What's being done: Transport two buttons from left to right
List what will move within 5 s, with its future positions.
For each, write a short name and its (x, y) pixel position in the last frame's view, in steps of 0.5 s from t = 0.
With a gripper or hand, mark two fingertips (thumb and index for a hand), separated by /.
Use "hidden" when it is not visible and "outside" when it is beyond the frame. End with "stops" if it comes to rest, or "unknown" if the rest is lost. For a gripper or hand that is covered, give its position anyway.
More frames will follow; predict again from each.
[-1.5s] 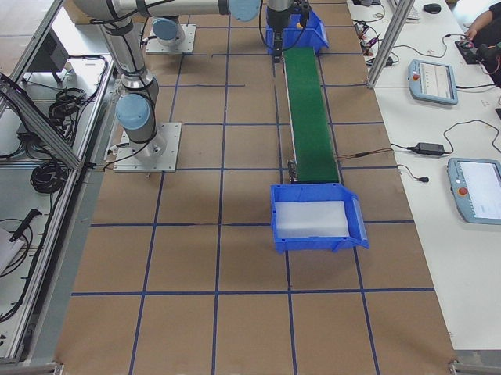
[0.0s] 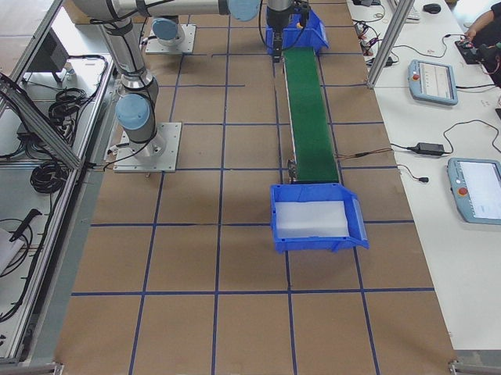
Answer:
red push button: hidden hidden hidden (298, 31) (298, 41) (298, 47) (298, 52) (298, 56) (299, 56) stops
right gripper: (297, 26)/(297, 22) (297, 27)/(297, 23) (297, 28)/(297, 24) (298, 32)/(298, 28) (298, 41)/(298, 38) (298, 47)/(298, 42) (298, 52)/(298, 47) (299, 49)/(299, 44) (300, 35)/(300, 30) (301, 26)/(301, 22) (300, 23)/(300, 19)

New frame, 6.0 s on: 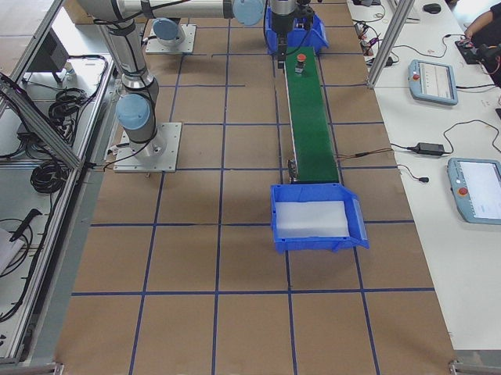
red push button: (300, 64) (300, 66) (301, 68) (301, 69) (301, 71) (301, 74) (302, 76) (302, 78) (302, 80) (303, 82) (304, 84)
yellow push button: hidden hidden hidden hidden hidden (301, 45) (301, 48) (300, 51) (300, 54) stops
right gripper: (299, 28)/(299, 23) (299, 29)/(299, 24) (299, 28)/(299, 24) (300, 25)/(300, 21) (301, 29)/(301, 25) (301, 43)/(301, 39) (301, 47)/(301, 43) (301, 49)/(301, 44) (301, 45)/(301, 40) (302, 29)/(302, 25) (302, 25)/(302, 21)

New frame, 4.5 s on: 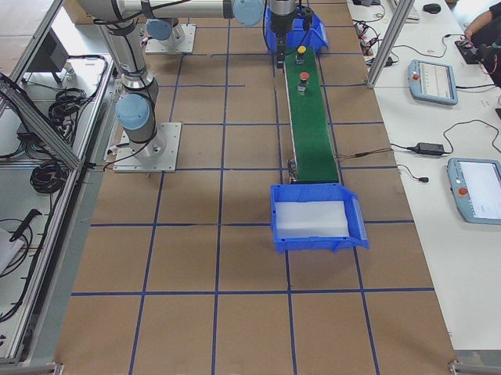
red push button: (303, 82) (304, 84) (304, 86) (304, 89) (305, 91) (305, 93) (305, 95) (305, 97) (305, 99) (306, 102) (306, 104)
yellow push button: (301, 55) (301, 56) (301, 58) (301, 60) (302, 62) (302, 64) (302, 67) (302, 68) (302, 70) (303, 72) (303, 75)
left gripper: (280, 68)/(280, 63) (280, 68)/(280, 63) (280, 68)/(280, 63) (281, 69)/(281, 64) (281, 70)/(281, 65) (281, 70)/(281, 65) (281, 70)/(281, 66) (281, 70)/(281, 66) (285, 72)/(285, 67) (294, 77)/(293, 71) (304, 86)/(297, 76)
person's hand: (470, 39)/(465, 38) (470, 39)/(465, 38) (477, 38)/(472, 41) outside outside outside (494, 40)/(488, 44) outside outside outside outside

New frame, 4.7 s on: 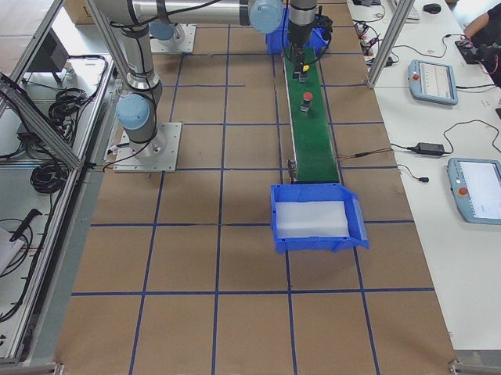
red push button: (306, 102) (307, 105) (307, 108) (307, 110) (308, 113) (308, 116) (308, 119) (308, 122) (308, 125) (309, 128) (309, 130)
left gripper: (297, 78)/(296, 73) (307, 90)/(297, 77) (317, 97)/(300, 80) (327, 97)/(304, 80) (332, 103)/(306, 88) (331, 117)/(306, 105) (329, 129)/(304, 119) (325, 132)/(300, 124) (320, 135)/(295, 130) (318, 137)/(293, 134) (322, 137)/(298, 134)

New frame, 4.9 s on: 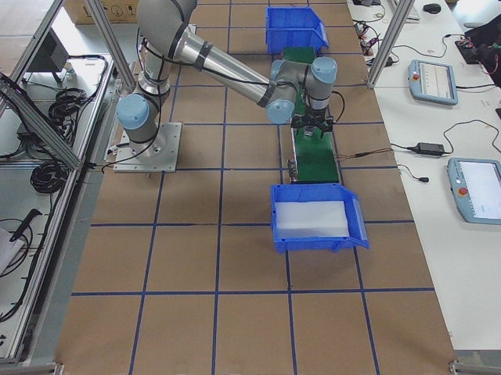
red push button: (309, 130) (310, 132) (311, 135) (311, 137) (311, 139) (313, 144) (316, 155) (320, 166) (322, 181) (322, 205) (323, 224)
left gripper: (322, 137)/(297, 134) (322, 137)/(298, 134) (322, 137)/(298, 134) (321, 137)/(301, 135) (320, 137)/(304, 136) (320, 142)/(307, 141) (323, 153)/(310, 152) (327, 164)/(313, 164) (329, 180)/(316, 179) (329, 202)/(316, 204) (329, 222)/(316, 224)

